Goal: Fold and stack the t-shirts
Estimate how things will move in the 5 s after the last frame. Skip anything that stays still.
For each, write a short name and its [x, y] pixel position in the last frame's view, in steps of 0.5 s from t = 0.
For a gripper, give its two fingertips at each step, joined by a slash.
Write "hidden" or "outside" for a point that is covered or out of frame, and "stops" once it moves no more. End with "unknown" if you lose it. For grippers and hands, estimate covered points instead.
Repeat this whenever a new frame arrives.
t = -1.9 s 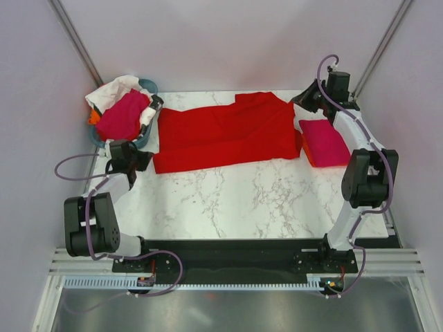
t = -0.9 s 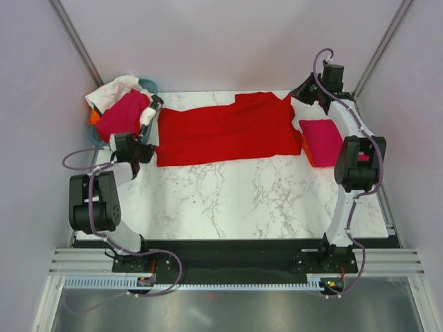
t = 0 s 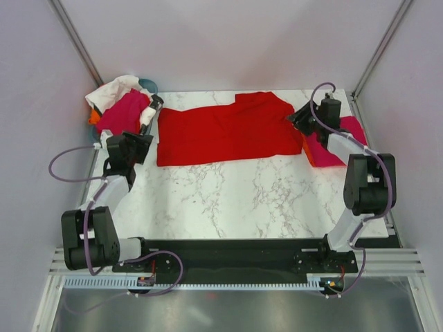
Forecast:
red t-shirt: [230, 131] [230, 131] [230, 131] [230, 131] [231, 132] [231, 132] [230, 138] [226, 152] stops
robot's left gripper: [147, 148]/[151, 137] [156, 171]/[159, 161] [155, 170]/[158, 160] [155, 172]/[158, 162] [158, 172]/[160, 163] [162, 165]/[162, 165] [153, 165]/[153, 165] [145, 188]/[145, 188] stops
robot's right gripper: [288, 118]/[295, 124] [293, 146]/[297, 152] [297, 148]/[300, 154] [298, 147]/[298, 147] [298, 159]/[298, 159] [298, 156]/[298, 156] [305, 160]/[305, 160] [308, 176]/[313, 183] [295, 174]/[295, 174] [289, 185]/[289, 185] [299, 192]/[299, 192]

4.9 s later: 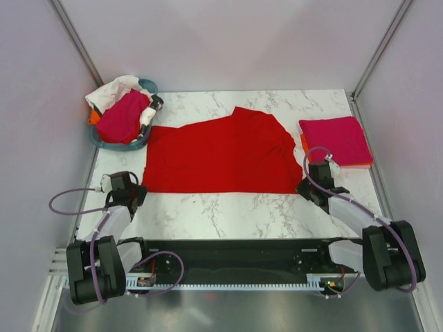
robot's left gripper: [145, 190]/[145, 190] [144, 187]/[144, 187] [141, 192]/[144, 184] [136, 191]/[141, 177] [149, 183]/[154, 171] [151, 191]/[155, 182] [142, 184]/[145, 175] [161, 174]/[167, 166] [170, 165]/[178, 157] [158, 179]/[165, 170] [154, 183]/[161, 174]
robot's right gripper: [297, 189]/[297, 189] [301, 188]/[301, 188] [296, 179]/[296, 179] [300, 185]/[300, 185] [308, 194]/[308, 194] [303, 176]/[303, 176] [291, 176]/[291, 176] [291, 190]/[291, 190] [293, 182]/[296, 184] [289, 202]/[294, 207] [294, 197]/[299, 205]

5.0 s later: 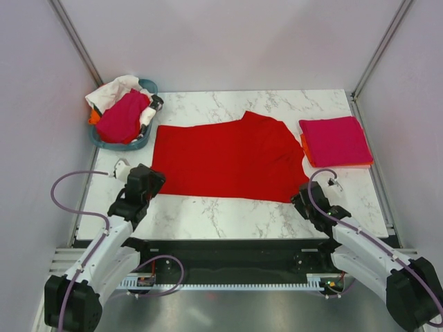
red t-shirt: [230, 159] [230, 159] [230, 159] [230, 158] [229, 158] [226, 144] [228, 139] [234, 147] [235, 101] [234, 98] [235, 122]
robot's left gripper: [155, 183]/[161, 173] [153, 187]/[160, 177] [152, 195]/[155, 187] [155, 190]/[156, 187] [154, 189]/[154, 189] [143, 146]/[143, 146] [110, 108]/[110, 108] [135, 104]/[135, 104] [141, 55]/[141, 55] [150, 77]/[150, 77] [164, 126]/[164, 126]
robot's right gripper: [292, 198]/[298, 205] [300, 200]/[300, 200] [302, 195]/[302, 195] [302, 196]/[302, 196] [302, 191]/[302, 191] [305, 140]/[305, 140] [347, 97]/[347, 97] [327, 76]/[327, 76] [330, 31]/[330, 31] [320, 61]/[320, 61] [312, 127]/[312, 127]

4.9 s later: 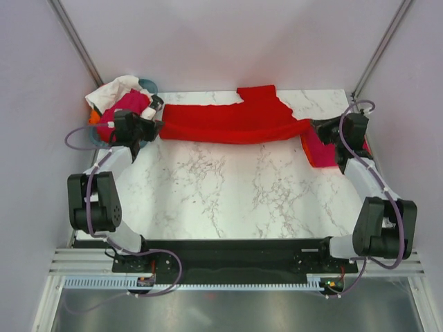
red t-shirt: [235, 120] [232, 133] [232, 145] [232, 154] stops
robot's left gripper: [163, 123]/[163, 123] [161, 156]/[161, 156] [155, 177]/[155, 177] [147, 195]/[152, 178] [168, 174]/[179, 162] [219, 148]/[229, 142] [243, 148]/[251, 145] [244, 152]/[252, 149] [246, 155]/[252, 153] [245, 155]/[252, 154] [242, 156]/[251, 154]
robot's right gripper: [312, 123]/[312, 123] [308, 156]/[308, 156] [308, 185]/[308, 185] [311, 182]/[317, 192] [295, 159]/[302, 164] [284, 145]/[291, 147] [282, 149]/[287, 151] stops

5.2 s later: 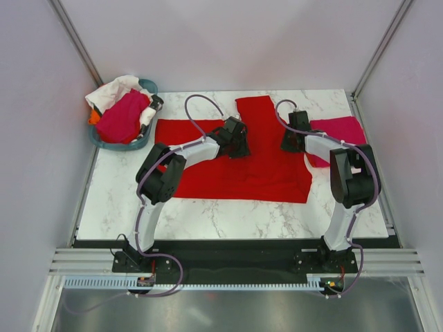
robot's left gripper: [243, 156]/[250, 155] [247, 154]/[249, 154] [246, 156]/[249, 156] [249, 156]/[249, 156] [249, 152]/[249, 152] [250, 147]/[250, 147] [248, 144]/[248, 144] [247, 137]/[247, 137] [246, 134]/[246, 134] [246, 128]/[246, 128] [235, 134]/[246, 131]
robot's right gripper: [282, 148]/[284, 149] [282, 147]/[284, 148] [282, 147]/[284, 148] [283, 148]/[283, 148] [286, 145]/[286, 145] [288, 141]/[288, 141] [288, 132]/[288, 132] [288, 129]/[288, 129] [287, 125]/[287, 125] [285, 122]/[285, 122] [278, 123]/[285, 125]

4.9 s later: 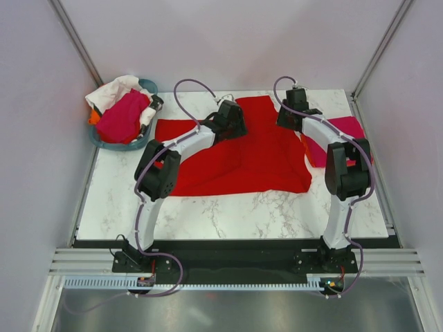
robot's left gripper: [237, 134]/[247, 131] [183, 149]/[193, 144] [158, 170]/[165, 166] [155, 172]/[161, 169] [155, 172]/[159, 170] [154, 169]/[154, 169] [147, 167]/[147, 167] [145, 172]/[155, 165] [148, 182]/[156, 175] [154, 191]/[160, 184] [151, 190]/[156, 184]
robot's right gripper: [279, 123]/[287, 125] [245, 146]/[249, 146] [251, 171]/[251, 171] [258, 180]/[258, 180] [259, 182]/[259, 182] [259, 181]/[259, 181] [259, 182]/[259, 182] [260, 182]/[260, 182] [280, 171]/[280, 171] [299, 185]/[299, 185] [305, 179]/[305, 179]

